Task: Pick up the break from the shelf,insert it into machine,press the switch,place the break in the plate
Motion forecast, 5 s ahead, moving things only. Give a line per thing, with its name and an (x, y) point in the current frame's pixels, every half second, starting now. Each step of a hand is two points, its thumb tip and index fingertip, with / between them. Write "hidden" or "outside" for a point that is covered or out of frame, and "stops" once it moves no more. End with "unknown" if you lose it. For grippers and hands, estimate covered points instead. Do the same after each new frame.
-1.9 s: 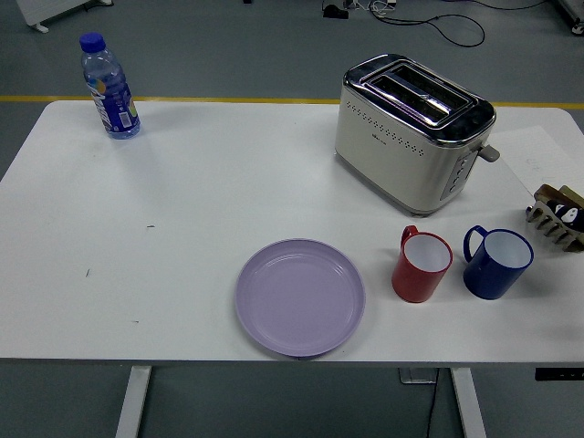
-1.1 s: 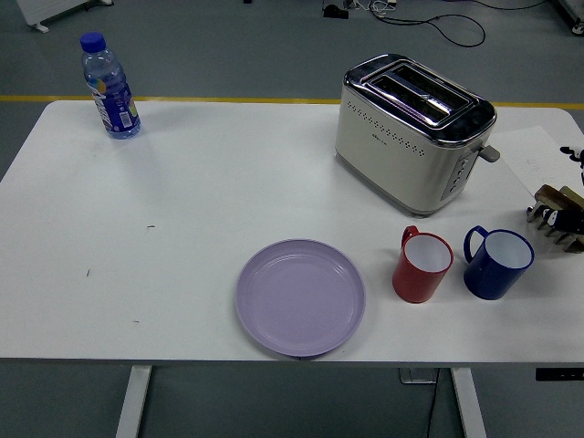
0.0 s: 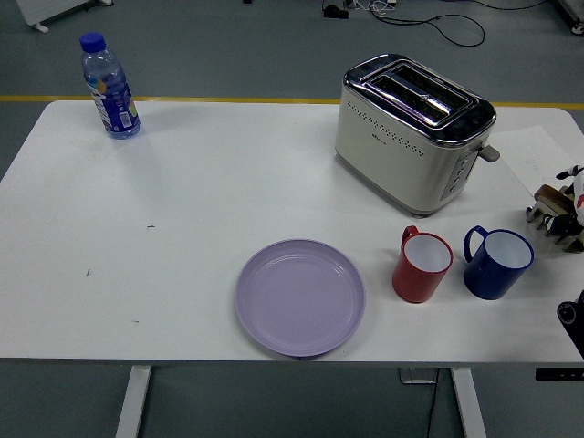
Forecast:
slice of bread: (560, 216) (560, 216) (563, 205) (579, 172) (582, 95) (542, 49) (476, 39) (438, 48) (433, 60) (430, 69) (424, 78)
five-fingered robot hand: (543, 217)/(557, 177) (553, 214)/(560, 185) (565, 198)/(572, 179) (582, 159)/(582, 142) outside (557, 8)/(565, 0) (491, 5)/(500, 0) (451, 18)/(459, 5) (444, 33)/(451, 16) (440, 44)/(443, 26) (433, 57)/(435, 37)

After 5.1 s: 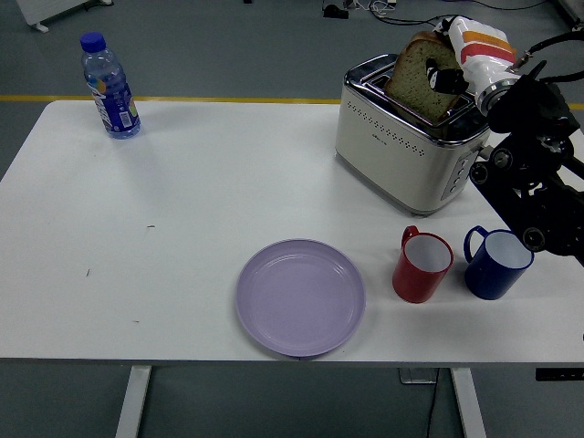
slice of bread: (422, 80) (401, 101) (401, 101) (401, 101) (401, 101) (401, 101) (401, 104) (400, 111) (398, 118) (403, 97) (399, 99)
gray toaster lever: (489, 154) (489, 154) (489, 154) (489, 154) (489, 154) (488, 155) (487, 158) (483, 166) (477, 175) (489, 154) (489, 154)
five-fingered robot hand: (431, 60)/(433, 39) (415, 66)/(431, 8) (477, 39)/(495, 0) (540, 66)/(544, 41) (523, 127)/(512, 112) (507, 150)/(495, 139) (501, 165)/(489, 154) (497, 173)/(486, 162) (489, 182)/(478, 172) (517, 178)/(508, 170) (554, 155)/(546, 145)

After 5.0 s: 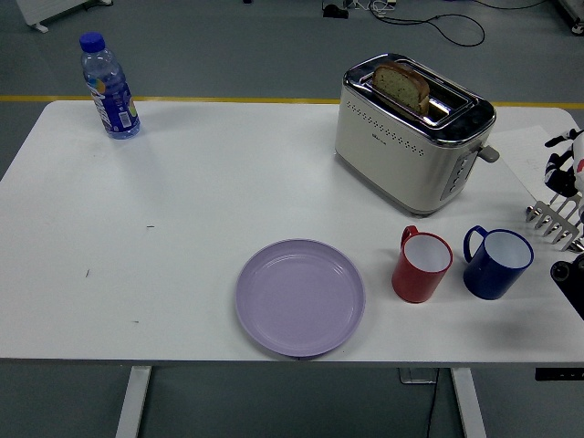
slice of bread: (399, 99) (399, 99) (399, 99) (399, 99) (399, 99) (399, 99) (399, 99) (401, 97) (403, 96) (405, 93) (406, 83)
five-fingered robot hand: (554, 155)/(546, 145) (526, 131)/(555, 90) (480, 73)/(514, 17) (415, 58)/(430, 6) (394, 78)/(406, 31) (387, 85)/(399, 44) (382, 87)/(392, 54) (393, 88)/(404, 61) (403, 87)/(414, 64) (407, 82)/(418, 62) (408, 63)/(413, 47)

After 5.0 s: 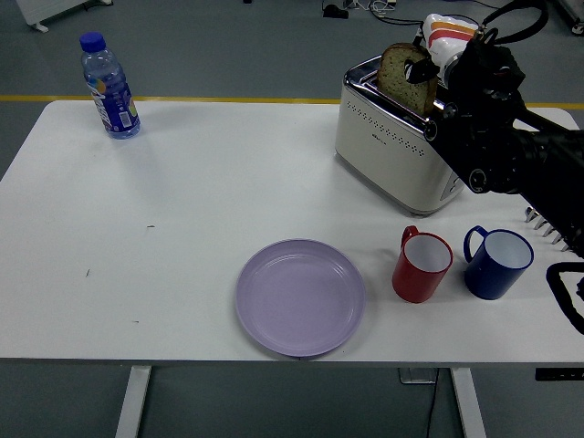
slice of bread: (406, 83) (401, 49) (410, 0) (356, 7) (316, 156) (308, 239) (287, 276) (276, 280) (276, 285) (287, 287) (296, 288)
purple plate: (300, 297) (300, 297) (300, 297) (300, 297) (300, 297) (300, 297) (300, 297) (300, 297) (300, 297) (305, 301) (313, 304)
five-fingered robot hand: (408, 63)/(413, 47) (398, 16)/(404, 2) outside outside (342, 119)/(351, 103) (329, 203)/(338, 188) (308, 240)/(316, 224) (297, 244)/(305, 228) (294, 251)/(300, 234) (301, 254)/(304, 236) (304, 255)/(301, 232)

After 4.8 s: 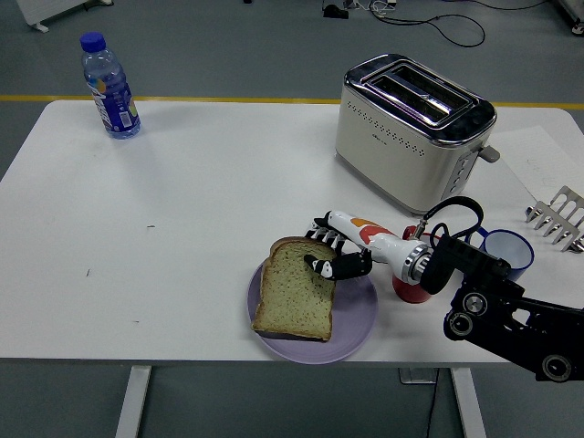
five-fingered robot hand: (306, 257)/(307, 237) (302, 253)/(294, 225) (291, 242)/(279, 201) (332, 128)/(314, 86) (488, 20)/(481, 12) outside outside outside outside outside outside

